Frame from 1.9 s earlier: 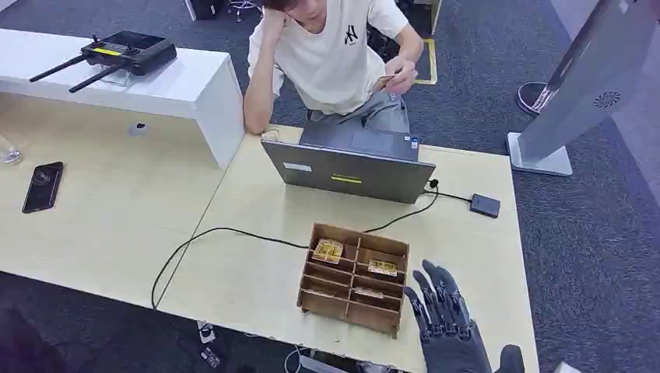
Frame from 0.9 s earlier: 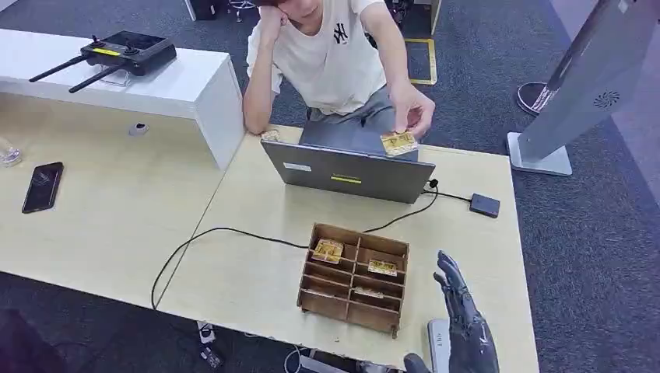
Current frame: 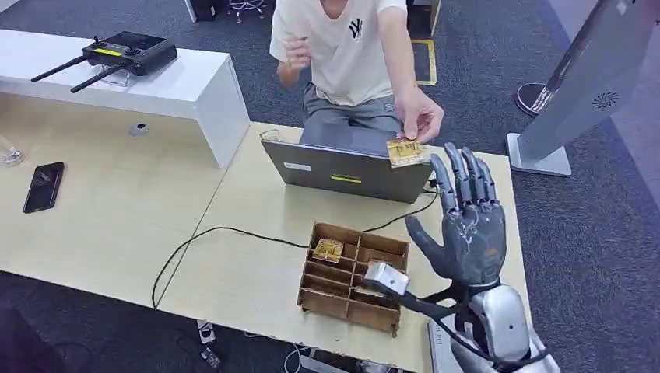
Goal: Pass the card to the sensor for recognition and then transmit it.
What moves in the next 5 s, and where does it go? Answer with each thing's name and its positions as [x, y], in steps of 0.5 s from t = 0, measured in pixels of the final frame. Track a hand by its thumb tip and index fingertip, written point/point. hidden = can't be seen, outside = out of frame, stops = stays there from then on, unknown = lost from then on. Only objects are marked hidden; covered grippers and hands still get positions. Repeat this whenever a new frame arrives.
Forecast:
yellow printed card: [406, 152] [426, 175] [435, 161] [444, 161] [465, 160] [522, 201] [535, 269] [501, 319] [466, 358] [440, 351] [447, 351]
robot hand: [408, 217]/[433, 156] [429, 193]/[437, 122] [435, 175]/[442, 152] [441, 170]/[446, 153] [469, 164]/[472, 152] [530, 207]/[537, 195] [542, 277]/[555, 266] [509, 325]/[522, 314] [476, 362]/[487, 347] [449, 355]/[459, 334] [455, 351]/[464, 329]
human hand on the left: [305, 41]/[307, 38] [312, 105]/[306, 109] [313, 103]/[310, 112] [313, 103]/[310, 113] [320, 110]/[316, 119] [331, 119]/[326, 125] [338, 124]/[334, 130] [330, 123]/[324, 130] [312, 119]/[304, 129] stops
human hand on the right: [410, 137]/[422, 141] [432, 159]/[442, 158] [439, 148]/[454, 155] [436, 153]/[451, 149] [382, 134]/[391, 137] [358, 125]/[362, 130] [377, 127]/[380, 132] [394, 128]/[398, 134] [402, 127]/[408, 135] stops

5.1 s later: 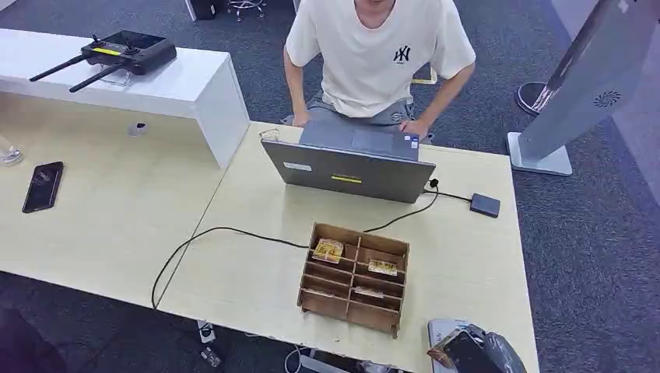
yellow printed card: [450, 351] [462, 348] [474, 344] [474, 339] [474, 333] [469, 334] [465, 336] [465, 324] [466, 296] [445, 252] [408, 196]
robot hand: [458, 350]/[467, 329] [470, 347]/[479, 324] [482, 342]/[491, 318] [480, 339]/[486, 317] [479, 336]/[481, 317] [475, 338]/[477, 319] [470, 339]/[472, 321] [472, 327]/[474, 309] [477, 300]/[477, 283] [456, 254]/[458, 238] [420, 196]/[425, 180]
human hand on the right: [400, 127]/[405, 134] [399, 127]/[404, 134] [398, 128]/[403, 134] [397, 127]/[403, 133] [396, 126]/[402, 132] [423, 121]/[426, 134] [448, 154]/[453, 166] [446, 183]/[452, 190] [441, 183]/[447, 190] [423, 168]/[422, 177] [396, 143]/[386, 157]

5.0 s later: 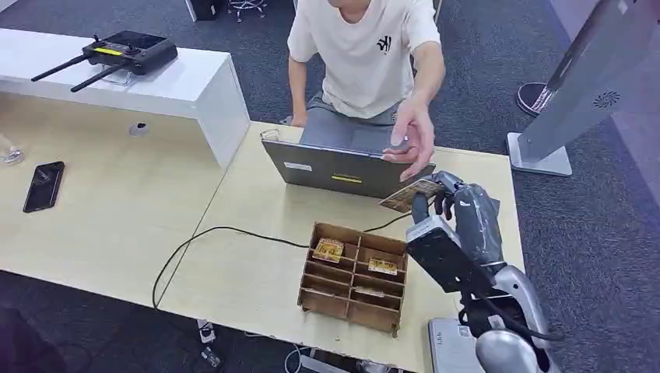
yellow printed card: [408, 196] [417, 94] [409, 106] [404, 113] hidden hidden [454, 184] [452, 170] stops
pale printed card: [270, 137] [270, 137] [270, 137] [270, 137] [270, 137] [270, 137] [270, 137] [270, 137] [270, 135] [258, 140] [251, 144]
robot hand: [420, 196]/[425, 180] [418, 98]/[423, 81] [408, 111]/[411, 94] [401, 116]/[412, 89] [399, 110]/[430, 59] [400, 160]/[479, 85] [407, 262]/[477, 183] [372, 307]/[410, 241] [361, 301]/[368, 265] [362, 298]/[365, 277] [367, 290]/[368, 271]
human hand on the left: [307, 121]/[300, 129] [306, 120]/[299, 128] [306, 120]/[298, 128] [305, 120]/[298, 128] [305, 120]/[298, 128] [327, 119]/[319, 127] [362, 119]/[366, 133] [347, 114]/[343, 130] [294, 121]/[278, 133] [273, 133]/[251, 142] [270, 146]/[256, 154]
human hand on the right: [396, 143]/[386, 157] [393, 116]/[398, 136] [401, 109]/[396, 126] [414, 112]/[408, 126] [434, 130]/[439, 142] [437, 170]/[451, 177] [443, 174]/[465, 180] [447, 155]/[465, 167] [445, 155]/[462, 167] [444, 156]/[460, 169] [448, 156]/[467, 168]

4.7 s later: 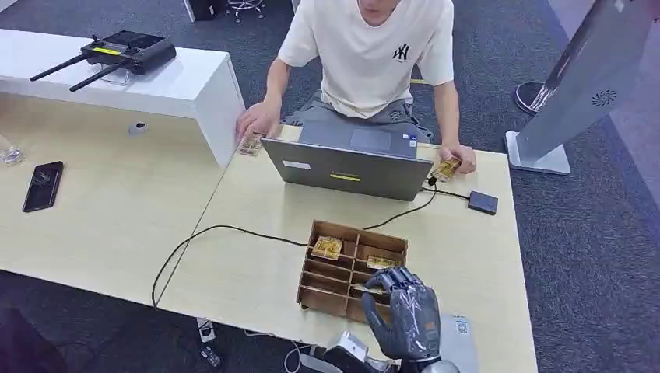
yellow printed card: [447, 168] [455, 169] [460, 176] stops
robot hand: [366, 295]/[367, 282] [368, 287]/[369, 264] [367, 280]/[369, 257] [367, 278]/[368, 259] [368, 278]/[368, 262] [371, 276]/[371, 260] [377, 274]/[378, 257] [383, 273]/[384, 256] [382, 275]/[383, 259] [384, 270]/[385, 259] [384, 269]/[385, 257]
human hand on the left: [267, 135]/[246, 141] [272, 154]/[262, 163] [274, 161]/[268, 171] stops
human hand on the right: [444, 156]/[460, 169] [450, 156]/[471, 168] [454, 165]/[473, 171] [457, 176]/[469, 175] [457, 175]/[466, 174] [456, 173]/[466, 172] [457, 169]/[467, 169] [456, 170]/[467, 170] [450, 176]/[459, 177] [456, 167]/[465, 170] [455, 169]/[465, 171]

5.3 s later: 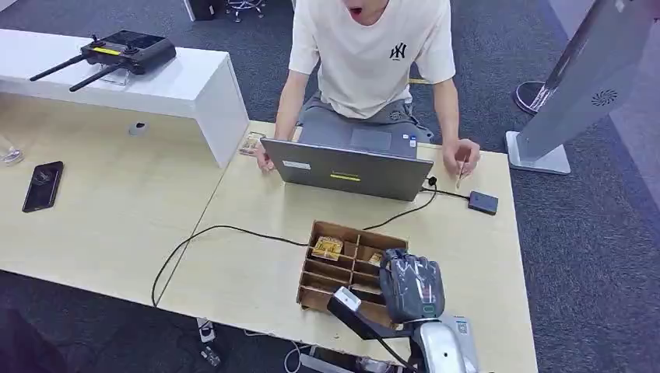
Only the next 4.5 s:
yellow printed card: [460, 175] [454, 178] [447, 181] [447, 182] [448, 179] hidden hidden hidden [448, 180] [448, 180]
yellow printed card: [384, 263] [385, 250] [385, 233] [393, 221] [398, 185] [399, 144] [429, 132] [449, 149] [451, 174] [454, 177]
robot hand: [385, 268]/[386, 257] [391, 256]/[392, 245] [399, 245]/[399, 236] [410, 235]/[409, 227] [415, 197]/[415, 189] [410, 154]/[410, 145] [395, 160]/[406, 120] [398, 201]/[436, 138] [424, 257]/[477, 188] [439, 313]/[451, 245]
human hand on the left: [273, 161]/[268, 171] [273, 161]/[268, 171] [273, 161]/[268, 171] [273, 161]/[268, 171] [273, 161]/[268, 172] [273, 161]/[269, 172] [274, 164]/[270, 174] [274, 163]/[270, 173] [272, 159]/[268, 169] [345, 128]/[343, 141]
human hand on the right: [455, 170]/[465, 171] [450, 176]/[463, 179] [446, 173]/[459, 179] [429, 148]/[444, 159] [402, 126]/[417, 139] [402, 131]/[413, 134] [433, 124]/[441, 130] [452, 144]/[460, 151] [450, 171]/[464, 175] [447, 172]/[466, 178]

